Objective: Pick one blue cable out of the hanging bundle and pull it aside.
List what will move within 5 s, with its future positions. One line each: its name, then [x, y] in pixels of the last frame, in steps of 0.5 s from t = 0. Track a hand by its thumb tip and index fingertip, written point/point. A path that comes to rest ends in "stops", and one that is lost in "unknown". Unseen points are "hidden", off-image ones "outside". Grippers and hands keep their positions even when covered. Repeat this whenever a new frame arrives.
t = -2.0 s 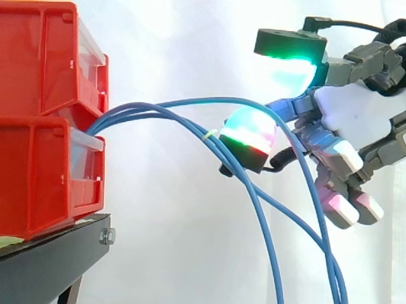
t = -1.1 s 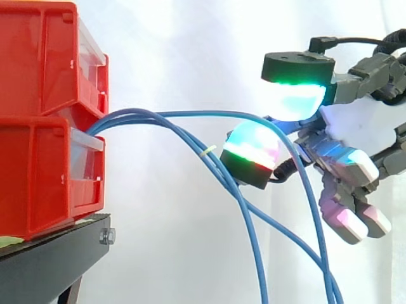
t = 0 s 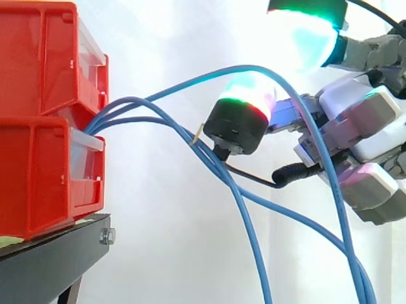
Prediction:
blue cable: [285, 86] [279, 99] [278, 97] [280, 89] [277, 94] [271, 103] [268, 123] [265, 142] [263, 162] [270, 142] [279, 123]
five-fingered robot hand: [289, 64]/[256, 73] [281, 73]/[260, 94] [289, 73]/[259, 91] [307, 101]/[262, 85] [303, 106]/[261, 89] [296, 116]/[258, 99] [298, 138]/[261, 124] [301, 160]/[264, 149] [304, 182]/[267, 173] [309, 160]/[271, 150] [311, 138]/[276, 127]

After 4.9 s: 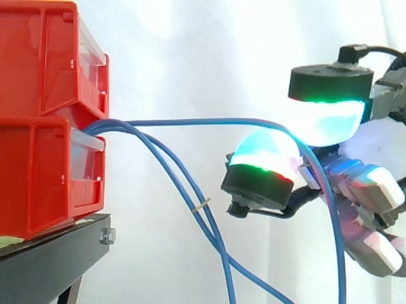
blue cable: [277, 127] [282, 114] [272, 114] [268, 103] [285, 98] [261, 89] [263, 67] [266, 62] [275, 84] [283, 106] [273, 110]
five-fingered robot hand: [313, 143]/[275, 131] [304, 123]/[280, 118] [299, 115]/[284, 123] [316, 107]/[284, 112] [318, 111]/[284, 103] [311, 89]/[284, 98] [324, 71]/[278, 75] [306, 66]/[271, 67] [293, 86]/[266, 84] [279, 106]/[260, 101] [284, 99]/[260, 108]

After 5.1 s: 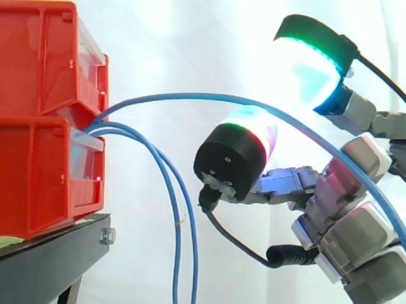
blue cable: [270, 110] [286, 121] [284, 120] [268, 111] [251, 103] [247, 101] [245, 110] [245, 105] [268, 124] [269, 129] [268, 132]
five-fingered robot hand: [285, 97]/[260, 108] [308, 130]/[258, 107] [283, 123]/[258, 106] [277, 112]/[258, 107] [270, 102]/[258, 107] [271, 95]/[258, 107] [265, 99]/[256, 105] [266, 98]/[252, 103] [278, 115]/[251, 108] [261, 106]/[235, 108] [255, 105]/[226, 109]

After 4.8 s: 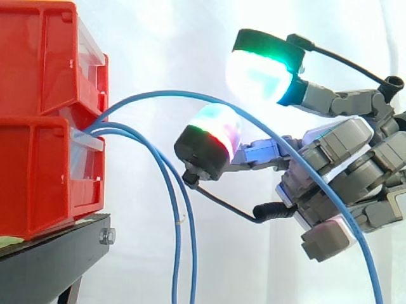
blue cable: [270, 132] [266, 132] [265, 141] [264, 139] [265, 167] [251, 173] [251, 174] [259, 166] [261, 171] stops
five-fingered robot hand: [251, 100]/[225, 108] [261, 111]/[226, 110] [266, 128]/[228, 115] [263, 125]/[231, 118] [281, 166]/[242, 153] [293, 198]/[254, 180] [288, 181]/[262, 189] [293, 181]/[267, 177] [303, 189]/[273, 181] [310, 202]/[275, 188] [315, 207]/[278, 189]

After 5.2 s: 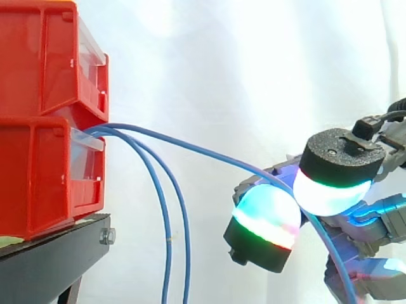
blue cable: [261, 174] [263, 171] [265, 168] [256, 166] [247, 154] [250, 118] [249, 119] stops
five-fingered robot hand: [317, 208]/[279, 189] [304, 192]/[275, 182] [290, 176]/[270, 174] [285, 176]/[265, 175] [280, 168]/[258, 166] [269, 122]/[241, 117] [269, 125]/[240, 119] stops

